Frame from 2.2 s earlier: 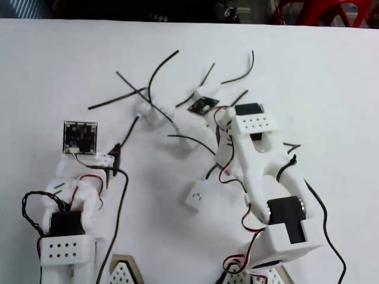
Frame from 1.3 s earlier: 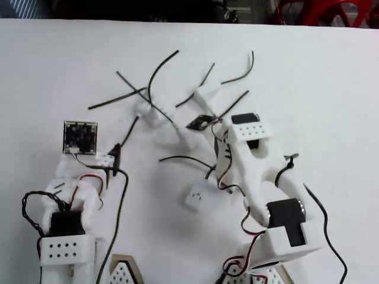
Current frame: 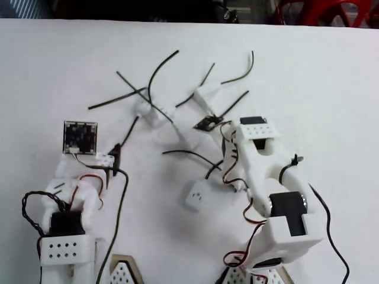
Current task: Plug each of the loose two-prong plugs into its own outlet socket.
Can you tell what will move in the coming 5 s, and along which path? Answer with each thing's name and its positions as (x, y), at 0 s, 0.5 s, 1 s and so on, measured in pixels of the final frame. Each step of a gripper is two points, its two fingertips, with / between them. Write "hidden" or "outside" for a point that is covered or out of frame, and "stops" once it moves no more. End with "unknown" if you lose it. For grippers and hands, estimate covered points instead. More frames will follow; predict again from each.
curved black wire: (194, 156) (194, 156) (194, 156) (196, 156) (198, 156) (193, 153) (159, 143) (124, 132) (118, 132) (146, 141) (172, 131)
left gripper: (118, 143)/(114, 145) (118, 143)/(114, 145) (118, 143)/(114, 145) (118, 143)/(114, 145) (118, 143)/(114, 145) (119, 143)/(114, 145) (123, 142)/(118, 143) (126, 140)/(121, 142) (137, 145)/(132, 145) (153, 156)/(147, 154) (166, 161)/(159, 156)
right gripper: (222, 169)/(229, 166) (224, 171)/(232, 167) (220, 169)/(226, 166) (223, 170)/(228, 168) (226, 172)/(230, 169) (221, 172)/(225, 170) (188, 169)/(192, 167) (154, 166)/(159, 164) (142, 167)/(147, 164) (147, 168)/(152, 165) (165, 156)/(170, 153)

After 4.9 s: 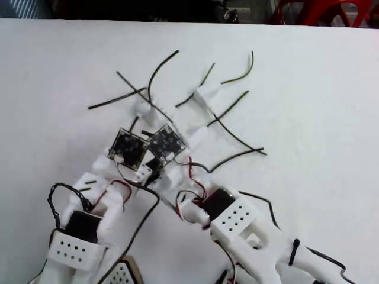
curved black wire: (155, 137) (241, 110) (284, 99) (284, 100) (285, 101) (285, 101) (289, 101) stops
white outlet socket with black lead: hidden (198, 195) (198, 195) (198, 195) (198, 195) (199, 195) hidden (183, 181) (185, 176) (188, 170) (193, 157)
left gripper: (164, 159)/(158, 156) (175, 168)/(162, 158) (188, 193)/(176, 177) (190, 195)/(179, 180) (193, 197)/(183, 182) (199, 198)/(188, 185) (212, 203)/(200, 190) (193, 185)/(181, 173) (188, 178)/(178, 165) (190, 175)/(182, 161) (192, 167)/(185, 152)
right gripper: (153, 166)/(158, 163) (215, 117)/(220, 117) (248, 92)/(253, 95) (249, 94)/(254, 96) (249, 95)/(254, 97) (249, 95)/(254, 97) (253, 95)/(258, 98) stops

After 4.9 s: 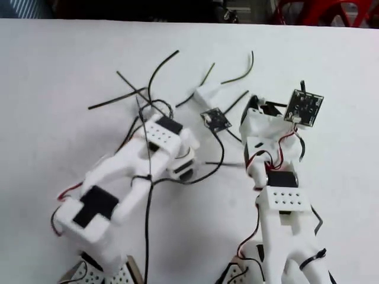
white outlet socket with black lead: (190, 164) (195, 148) (188, 156) (186, 153) (186, 152) (186, 151) (186, 150) (189, 153) (192, 156) (194, 158) (194, 159)
left gripper: (191, 172)/(184, 157) (192, 161)/(183, 146) (185, 163)/(178, 148) (181, 158)/(180, 143) (181, 162)/(187, 146) (179, 160)/(188, 145) (179, 159)/(189, 145) (181, 160)/(190, 146) (184, 162)/(190, 147) (191, 164)/(190, 149) (197, 160)/(186, 145)

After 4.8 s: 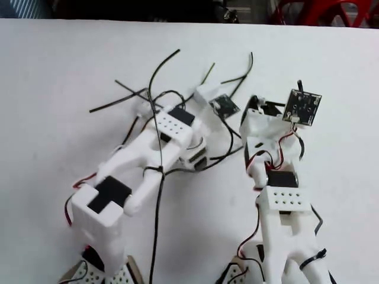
curved black wire: (288, 101) (280, 102) (273, 104) (261, 106) (231, 115) (201, 123) (186, 127) (185, 125) (185, 122) (182, 120) (180, 118)
left gripper: (199, 165)/(189, 150) (194, 152)/(181, 137) (190, 138)/(173, 124) (180, 126)/(162, 113) (153, 117)/(135, 105) (125, 107)/(109, 98) (110, 104)/(96, 95) stops
right gripper: (254, 95)/(259, 98) (248, 101)/(253, 102) (242, 106)/(248, 107) (233, 113)/(239, 114) (210, 130)/(216, 130) (188, 147)/(194, 146) (178, 155)/(184, 153) (179, 155)/(184, 153) (180, 153)/(185, 152) stops

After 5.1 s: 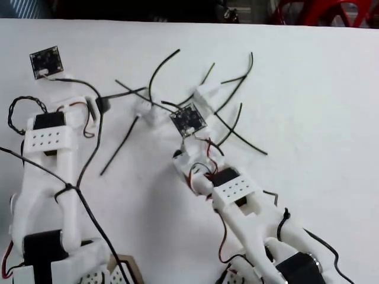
curved black wire: (179, 117) (181, 119) (182, 121) (184, 124) (182, 122) (180, 121) (178, 123) (175, 126) (175, 132) (178, 138) (177, 138)
left gripper: (108, 104)/(94, 95) (108, 104)/(94, 95) (107, 104)/(93, 95) (107, 104)/(92, 95) (107, 104)/(92, 95) (107, 104)/(92, 95) (107, 104)/(93, 95) (107, 104)/(93, 95) (106, 99)/(86, 91) (104, 105)/(68, 105) (110, 133)/(80, 137)
right gripper: (178, 151)/(184, 150) (179, 152)/(185, 151) (181, 154)/(186, 152) (182, 156)/(187, 154) (181, 154)/(186, 152) (180, 153)/(186, 151) (180, 153)/(186, 151) (181, 156)/(187, 153) (183, 157)/(190, 153) (205, 156)/(220, 151) (227, 160)/(241, 157)

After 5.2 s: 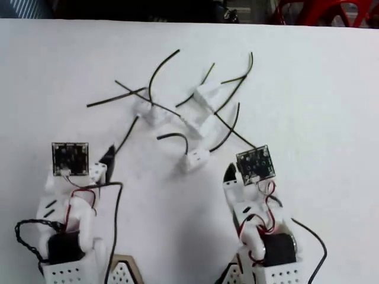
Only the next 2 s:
left gripper: (113, 144)/(90, 149) (120, 168)/(106, 169) (125, 189)/(118, 188) (126, 193)/(119, 191) (126, 193)/(119, 191)
right gripper: (232, 163)/(243, 161) (230, 183)/(238, 181) (229, 196)/(235, 194) stops

